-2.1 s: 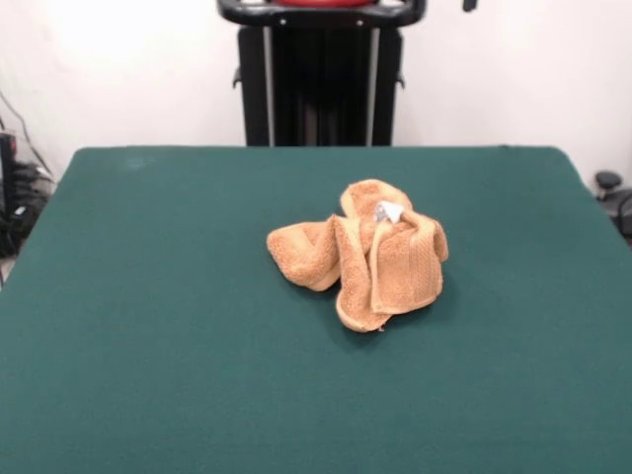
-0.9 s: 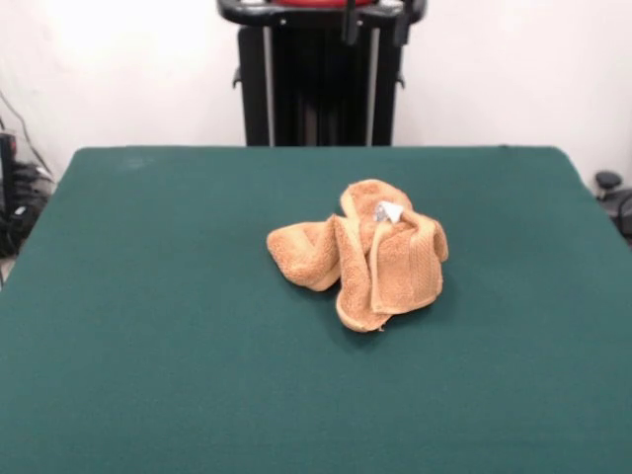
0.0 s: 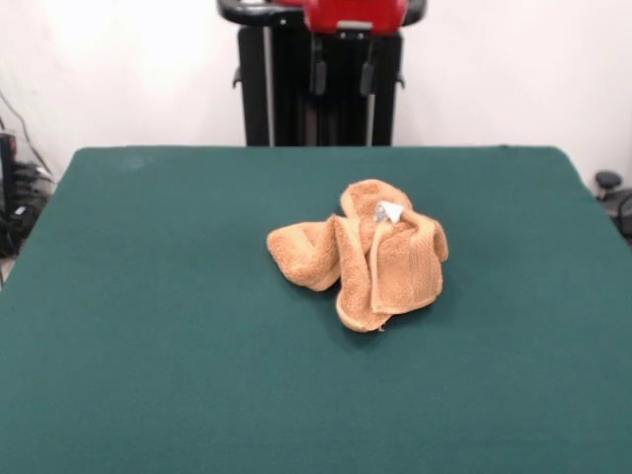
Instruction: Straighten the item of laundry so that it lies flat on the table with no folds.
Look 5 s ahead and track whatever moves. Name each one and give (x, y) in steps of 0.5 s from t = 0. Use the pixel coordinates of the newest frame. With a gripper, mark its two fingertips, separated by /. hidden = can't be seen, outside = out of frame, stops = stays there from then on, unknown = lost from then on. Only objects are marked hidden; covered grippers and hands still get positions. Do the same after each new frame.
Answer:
gripper: (362, 96)/(326, 95) (366, 125)/(331, 126) (376, 153)/(340, 156) (376, 165)/(340, 168) (374, 171)/(337, 174) (383, 179)/(346, 183) (388, 191)/(352, 195) (398, 193)/(361, 199) (397, 203)/(359, 209) (392, 234)/(351, 240) (389, 248)/(348, 254)

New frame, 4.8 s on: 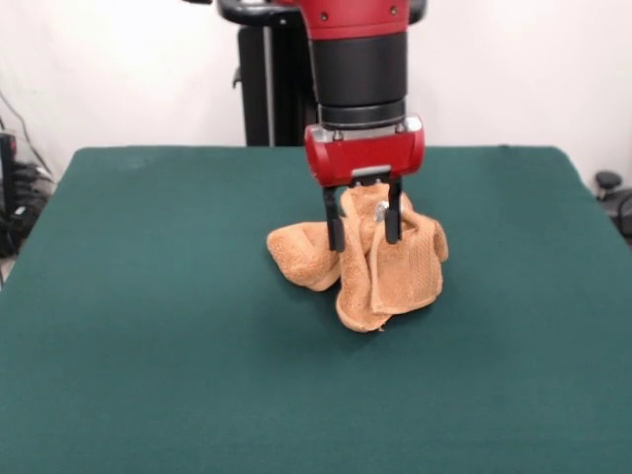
gripper: (390, 241)/(349, 247) (389, 249)/(349, 255) (389, 256)/(351, 262) (386, 258)/(350, 266) (386, 263)/(350, 271) (387, 269)/(349, 277) (406, 270)/(369, 280) (412, 270)/(375, 281) (430, 268)/(395, 279) (429, 270)/(394, 281) (396, 255)/(358, 264)

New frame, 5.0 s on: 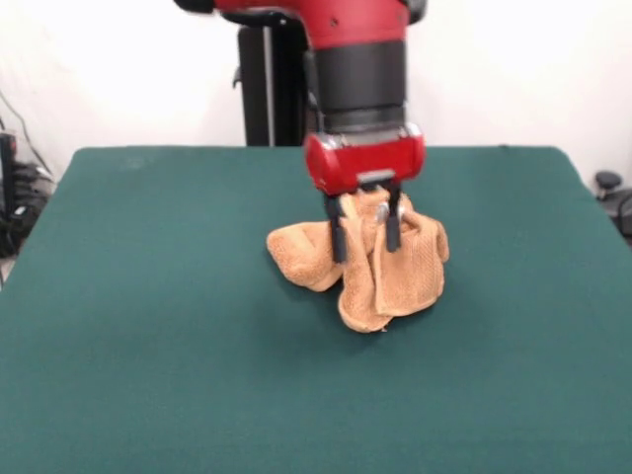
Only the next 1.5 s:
gripper: (394, 254)/(356, 262) (300, 170)/(251, 172) (271, 0)/(208, 3) outside

